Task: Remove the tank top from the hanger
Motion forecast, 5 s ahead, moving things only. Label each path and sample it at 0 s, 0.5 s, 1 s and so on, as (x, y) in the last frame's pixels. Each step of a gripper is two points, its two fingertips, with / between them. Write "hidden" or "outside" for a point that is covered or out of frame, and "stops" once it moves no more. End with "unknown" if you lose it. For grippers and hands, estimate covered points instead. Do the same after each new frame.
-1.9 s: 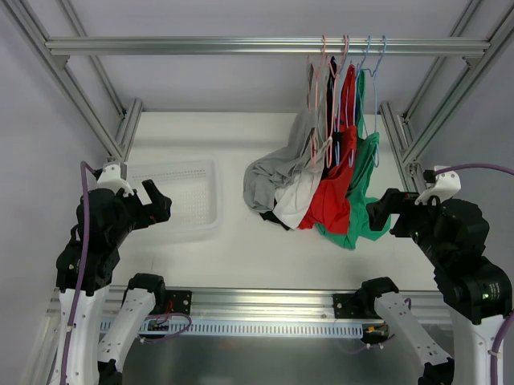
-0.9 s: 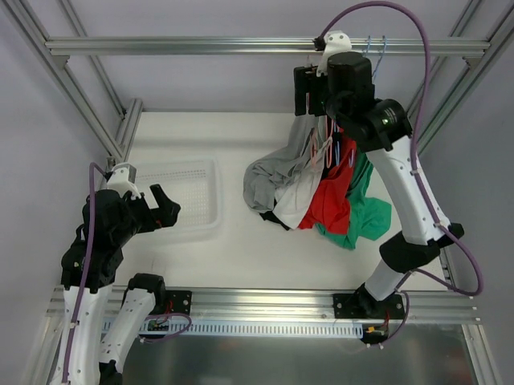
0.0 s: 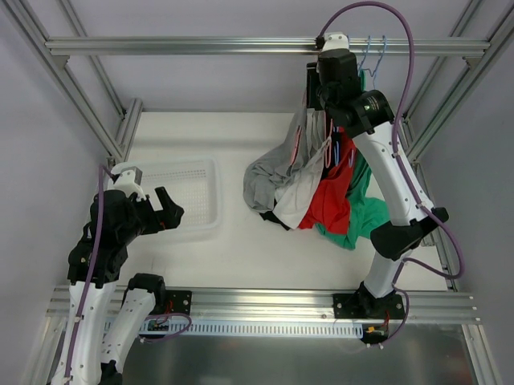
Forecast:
gray tank top: (282, 163) (283, 163) (283, 163) (283, 162) (284, 157) (280, 165) (285, 191) (290, 203) (290, 201) (288, 200) (293, 212)
pink wire hanger: (306, 103) (307, 103) (308, 103) (312, 101) (314, 92) (307, 123) (315, 176) (322, 197) (324, 197) (324, 205) (326, 194)
robot's left gripper: (154, 213)/(182, 209) (156, 213)/(184, 209) (157, 214)/(185, 209) (157, 213)/(184, 209) (157, 213)/(184, 209) (161, 213)/(188, 209) (226, 172)/(246, 179) (265, 150)/(284, 161) (273, 155)/(278, 157) (254, 155)/(255, 155) (245, 171)/(246, 171)
robot's right gripper: (313, 93)/(324, 92) (310, 91)/(322, 91) (309, 91)/(317, 91) (315, 92)/(315, 92) (317, 86)/(317, 86) (309, 108)/(309, 108) (322, 179)/(322, 179) (336, 198)/(336, 198) (337, 193)/(337, 193) (339, 204)/(339, 204) (350, 229)/(350, 229)

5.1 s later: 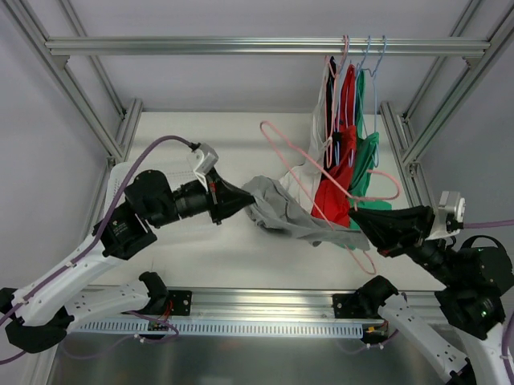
gray tank top: (294, 216) (280, 224) (277, 236) (277, 236) (277, 236) (277, 236) (277, 235) (266, 220) (215, 157) (186, 164) (172, 195)
pink wire hanger: (327, 191) (314, 132) (312, 158) (298, 102) (286, 99) (290, 99) (293, 95) (281, 100) stops
robot's left gripper: (255, 197)/(256, 197) (260, 244)/(260, 244) (233, 216)/(251, 237) (224, 219)/(243, 238) (223, 219)/(245, 236) (245, 213)/(271, 225) (268, 232)/(269, 232) (255, 196)/(255, 196) (197, 78)/(198, 78) (162, 115)/(163, 115) (144, 152)/(144, 152)
robot's right gripper: (351, 208)/(351, 208) (332, 151)/(332, 151) (317, 153)/(317, 153) (303, 90)/(303, 90) (285, 91)/(285, 91) (310, 145)/(340, 145) (343, 189)/(369, 181) (351, 195)/(378, 186) (353, 195)/(381, 185) (357, 195)/(384, 185) (349, 193)/(376, 183)

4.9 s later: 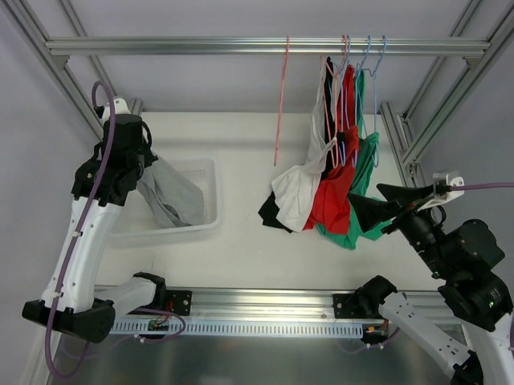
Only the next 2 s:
gray tank top: (172, 193) (169, 206) stops
robot's left gripper: (142, 150)/(142, 150) (145, 190)/(172, 174) (114, 197)/(148, 191) (122, 211)/(155, 206) (127, 215)/(159, 210)
robot's right gripper: (351, 193)/(378, 184) (339, 193)/(368, 188) (366, 204)/(401, 201) (383, 216)/(421, 215) (380, 215)/(418, 214)

